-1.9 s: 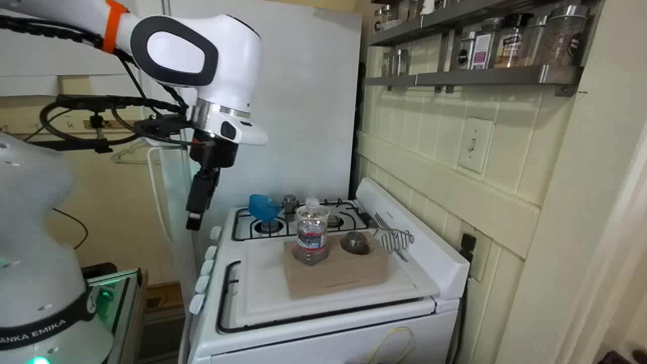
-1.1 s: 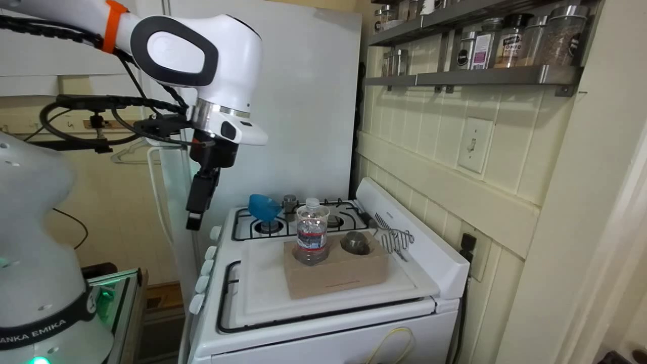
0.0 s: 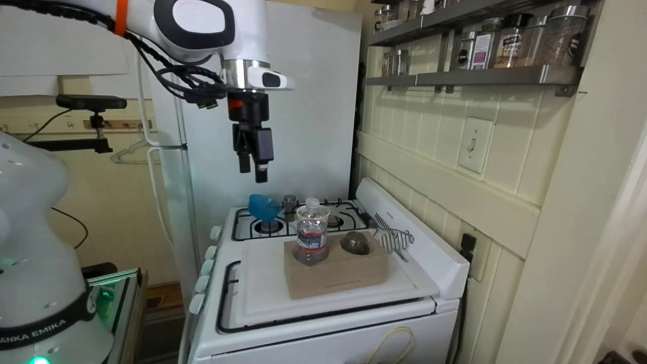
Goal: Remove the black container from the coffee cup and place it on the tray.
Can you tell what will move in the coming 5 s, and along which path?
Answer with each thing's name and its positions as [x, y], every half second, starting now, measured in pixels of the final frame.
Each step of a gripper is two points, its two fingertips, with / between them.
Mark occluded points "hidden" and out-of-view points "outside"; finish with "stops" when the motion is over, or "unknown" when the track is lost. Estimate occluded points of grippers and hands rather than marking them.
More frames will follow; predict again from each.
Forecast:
gripper: [263, 182]/[247, 174] [274, 176]/[255, 168] [301, 169]/[276, 165] [316, 173]/[287, 168] [328, 188]/[298, 182] [327, 202]/[298, 196] [329, 209]/[302, 202] [328, 206]/[303, 200] [326, 203]/[296, 198] [326, 204]/[298, 199] [326, 209]/[300, 203]

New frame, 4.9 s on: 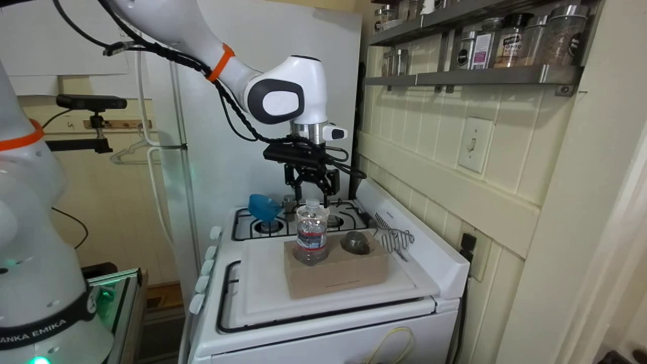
black cylindrical container: [313, 223] [313, 223] [313, 223] [314, 221] [314, 215] [314, 209] [311, 180] [294, 170] [266, 188] [266, 205] [270, 222]
gripper: [326, 207]/[300, 201] [324, 214]/[302, 209] [323, 216]/[301, 211] [321, 219]/[304, 213] [319, 220]/[306, 216] [322, 202]/[309, 200] [319, 163]/[306, 164] [300, 153]/[287, 155] [273, 175]/[260, 175] [271, 194]/[260, 192] [276, 212]/[266, 207]

